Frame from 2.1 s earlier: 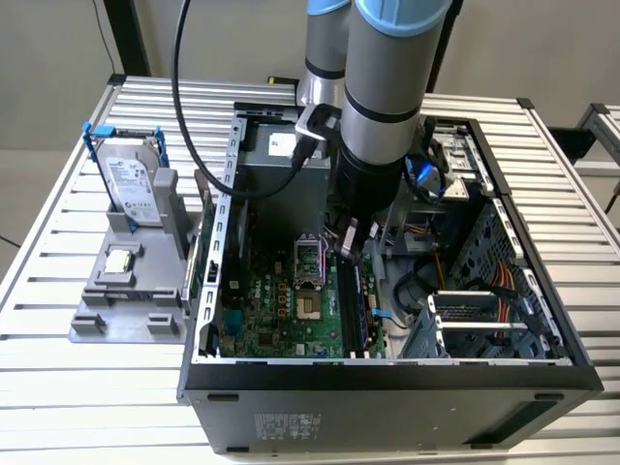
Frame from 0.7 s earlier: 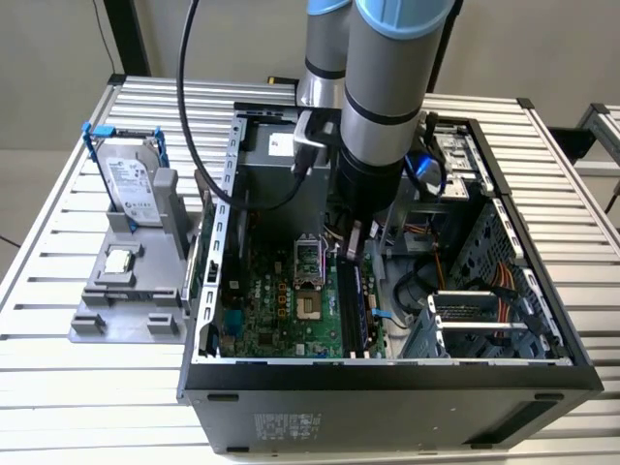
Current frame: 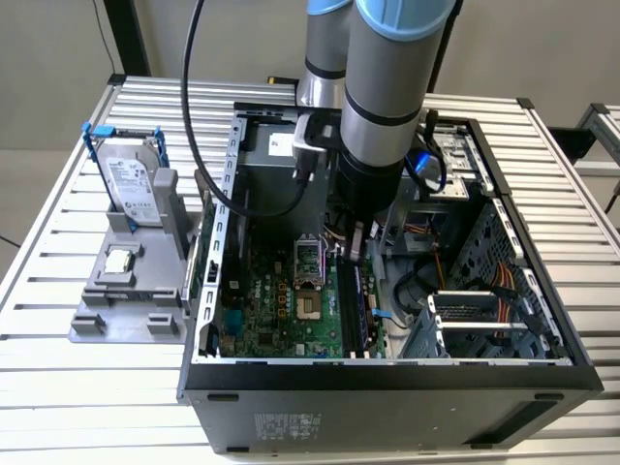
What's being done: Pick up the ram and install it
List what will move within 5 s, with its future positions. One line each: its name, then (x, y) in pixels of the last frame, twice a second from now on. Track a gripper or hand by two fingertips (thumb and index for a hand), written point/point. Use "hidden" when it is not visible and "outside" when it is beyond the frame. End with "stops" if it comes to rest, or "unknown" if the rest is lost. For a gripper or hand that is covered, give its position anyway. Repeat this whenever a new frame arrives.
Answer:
black robot gripper: (353, 266)/(354, 264) (354, 266)/(355, 264) (355, 267)/(356, 264) (356, 268)/(356, 265) (357, 269)/(357, 266) (358, 269)/(358, 266) (358, 270)/(358, 267) (359, 271)/(359, 268) (363, 272)/(363, 269) (365, 273)/(365, 270) (367, 275)/(367, 272)

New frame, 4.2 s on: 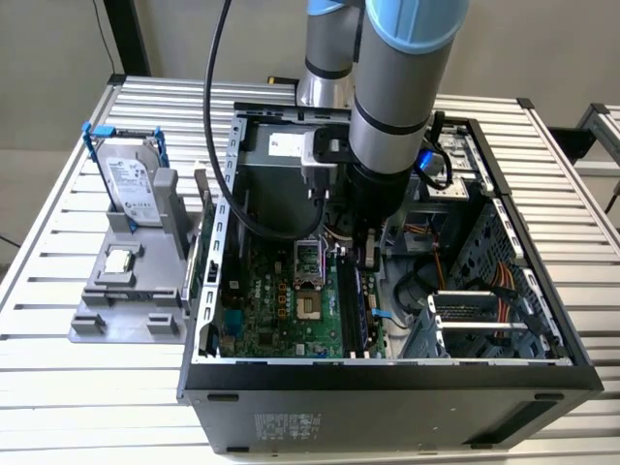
human hand on the right: outside outside outside outside (309, 39)/(306, 51) outside outside (465, 70)/(473, 79) outside outside outside

